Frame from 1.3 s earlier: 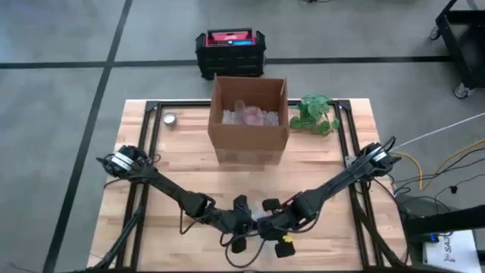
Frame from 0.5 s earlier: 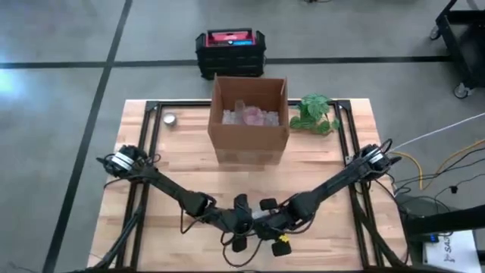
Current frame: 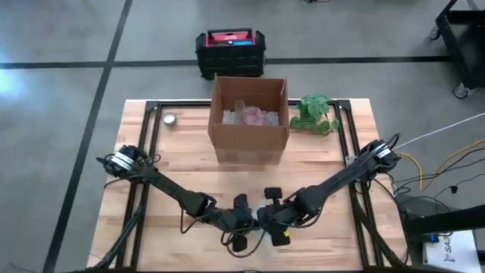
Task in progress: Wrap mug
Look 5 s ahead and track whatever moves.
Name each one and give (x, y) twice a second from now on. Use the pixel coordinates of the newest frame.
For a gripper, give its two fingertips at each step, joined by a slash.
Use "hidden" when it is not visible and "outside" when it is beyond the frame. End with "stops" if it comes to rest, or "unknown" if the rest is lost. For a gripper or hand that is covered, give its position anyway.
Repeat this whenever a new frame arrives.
right gripper: (260, 221)/(259, 218) (258, 224)/(257, 221) (255, 227)/(255, 223) (253, 231)/(252, 226) (257, 227)/(257, 223) (256, 227)/(255, 222) (254, 226)/(254, 223) (264, 214)/(263, 208) (259, 214)/(257, 206) (256, 220)/(255, 213) (255, 224)/(255, 221)

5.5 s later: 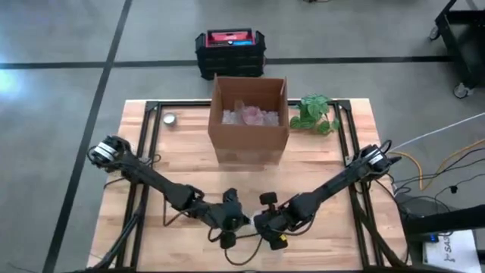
left gripper: (251, 220)/(251, 223) (264, 213)/(264, 216) (265, 215)/(265, 218) stops

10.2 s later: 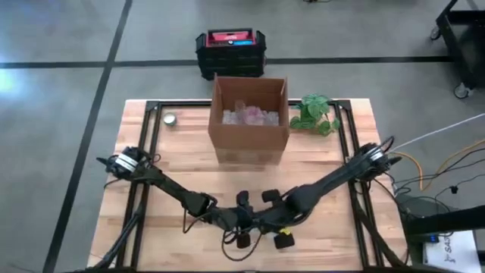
right gripper: (255, 224)/(255, 220) (264, 231)/(262, 225) (268, 235)/(264, 227) (263, 233)/(260, 225) (259, 232)/(257, 226) (257, 228)/(257, 225) (259, 223)/(258, 220) (258, 225)/(257, 222) (265, 224)/(263, 218) (265, 227)/(264, 222) (265, 232)/(263, 227)

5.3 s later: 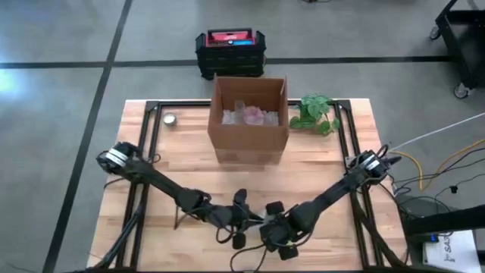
white mug: (268, 222) (258, 180) (248, 138) (237, 96) (233, 108) (230, 115) (229, 114) stops
clear bubble wrap sheet: (268, 222) (258, 178) (248, 135) (237, 91) (233, 105) (231, 113) (229, 112) stops
left gripper: (264, 220)/(264, 222) (254, 217)/(254, 220) (245, 215)/(245, 217) (235, 212)/(235, 215) (236, 213)/(236, 216) (236, 214)/(236, 216) (236, 214)/(236, 216) (236, 214)/(236, 216) (228, 202)/(228, 204) (213, 186)/(213, 189) (201, 175)/(201, 177)
right gripper: (264, 234)/(263, 230) (255, 186)/(254, 181) (245, 137)/(245, 133) (236, 88)/(236, 85) (232, 102)/(231, 99) (232, 107)/(231, 103) (238, 99)/(237, 93) (244, 90)/(242, 83) (263, 103)/(263, 99) (281, 129)/(281, 127) (285, 154)/(285, 151)

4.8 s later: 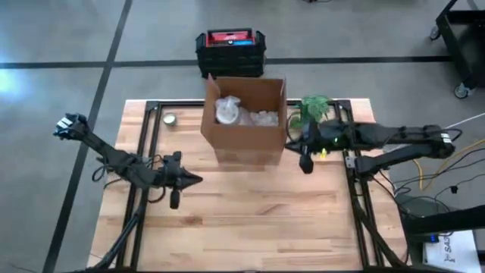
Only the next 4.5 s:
left gripper: (203, 178)/(203, 180) (201, 172)/(201, 174) (203, 167)/(203, 169) (204, 163)/(204, 165) (204, 162)/(204, 164) (201, 170)/(201, 172) (195, 169)/(195, 172) (193, 161)/(193, 163) (194, 153)/(194, 155) (196, 154)/(196, 156)
right gripper: (284, 147)/(284, 145) (290, 156)/(290, 154) (297, 157)/(297, 155) (301, 158)/(301, 156) (303, 156)/(303, 154) (303, 160)/(303, 158) stops

